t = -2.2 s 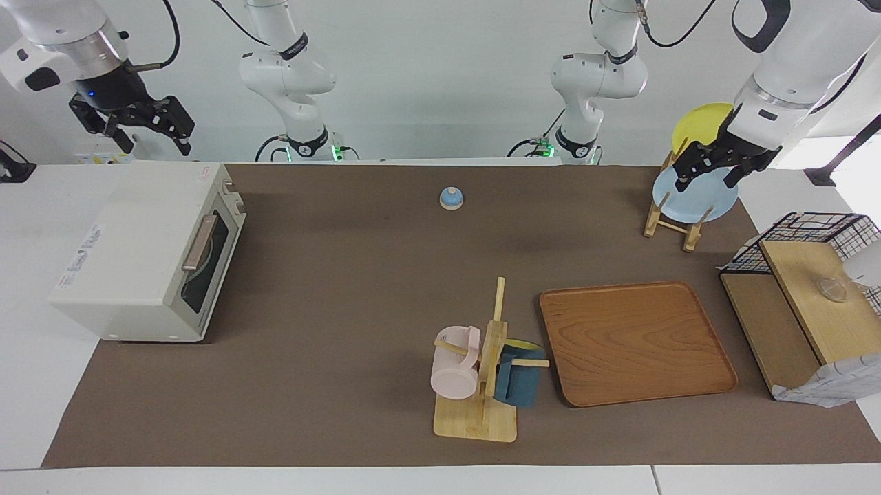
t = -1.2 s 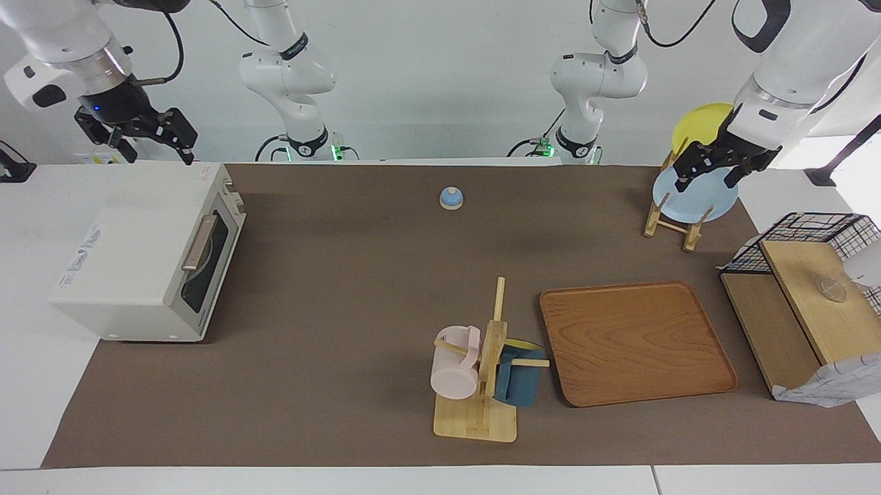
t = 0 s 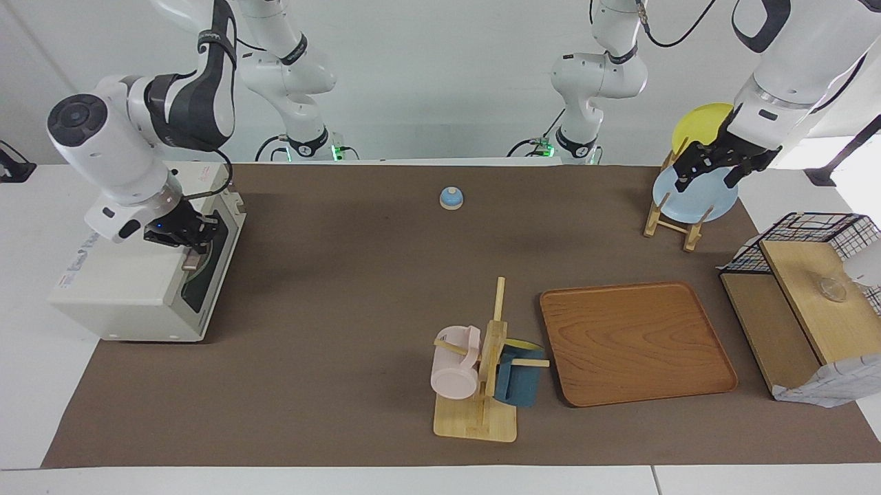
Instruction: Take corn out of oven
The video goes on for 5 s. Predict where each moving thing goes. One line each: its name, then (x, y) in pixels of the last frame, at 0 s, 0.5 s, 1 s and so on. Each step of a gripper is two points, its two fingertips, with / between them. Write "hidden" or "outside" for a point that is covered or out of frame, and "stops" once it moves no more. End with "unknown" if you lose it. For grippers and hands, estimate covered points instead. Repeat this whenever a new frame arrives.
toaster oven door: (208, 258) (209, 258) (209, 258) (227, 260) (244, 269) (253, 282) stops
light green plate: hidden hidden hidden (186, 261) (194, 261) (202, 263) (203, 263) (209, 264) (210, 264) (214, 265) (236, 270)
yellow corn cob: hidden hidden hidden (189, 257) (201, 254) (213, 258) (214, 259) (215, 263) (216, 263) (220, 264) (236, 268)
robot's right gripper: (202, 250)/(203, 250) (206, 250)/(206, 250) (212, 252)/(212, 252) (252, 264)/(253, 264) (279, 289)/(279, 289) (288, 305)/(289, 305) (290, 301)/(291, 301) (236, 267)/(265, 266) (242, 273)/(267, 272) (249, 272)/(261, 272) (258, 267)/(260, 267)

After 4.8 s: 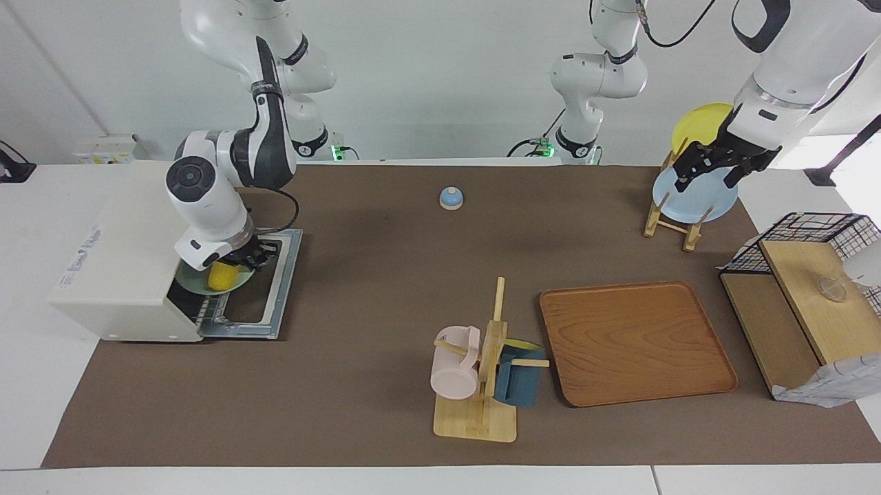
toaster oven door: (253, 282) (253, 282) (253, 282) (253, 282) (253, 282) (253, 282) (253, 282) (253, 282) (250, 278) (233, 265) (213, 258)
light green plate: (216, 265) (263, 275) (420, 268) (449, 278) (461, 282) stops
yellow corn cob: (222, 264) (256, 272) (413, 269) (451, 276) (465, 282) (465, 282) (465, 282) (465, 282) (488, 281) (565, 302) (634, 330)
robot's left gripper: (682, 188)/(727, 184) (682, 188)/(727, 184) (682, 188)/(727, 184) (682, 188)/(727, 184) (657, 188)/(698, 181) (500, 233)/(531, 218) (455, 286)/(481, 265) (456, 294)/(476, 276) (468, 281)/(483, 268) (570, 315)/(589, 305) (629, 338)/(653, 333)
robot's right gripper: (253, 269)/(259, 268) (302, 261)/(304, 261) (463, 266)/(464, 266) (494, 277)/(506, 278) (402, 275)/(442, 279) (320, 277)/(334, 277) (320, 282)/(320, 282) (303, 285)/(303, 285) (291, 282)/(291, 282) (257, 258)/(257, 258) (207, 243)/(211, 243)

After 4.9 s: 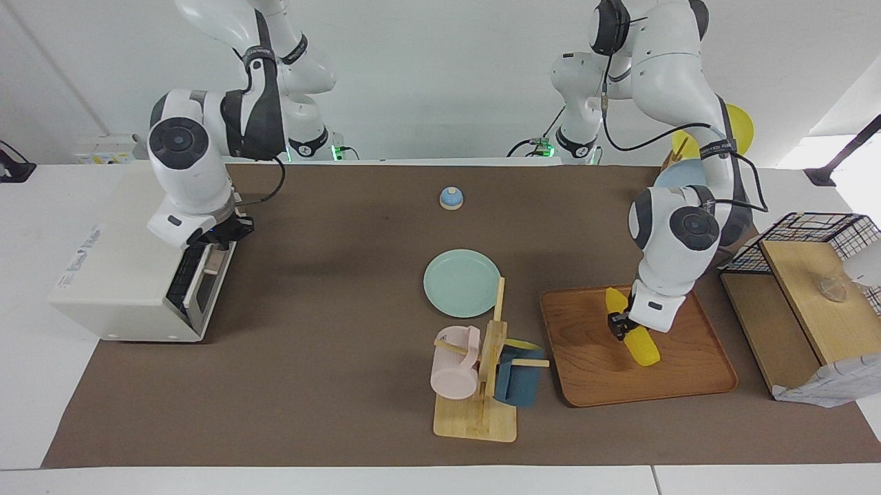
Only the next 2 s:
robot's left gripper: (625, 337)/(646, 331) (619, 336)/(658, 328) (652, 239)/(696, 232) (685, 192)/(730, 188) (683, 194)/(728, 190)
robot's right gripper: (215, 244)/(217, 244) (200, 238)/(225, 235) (156, 177)/(211, 172) (150, 160)/(204, 159) (152, 153)/(206, 153)

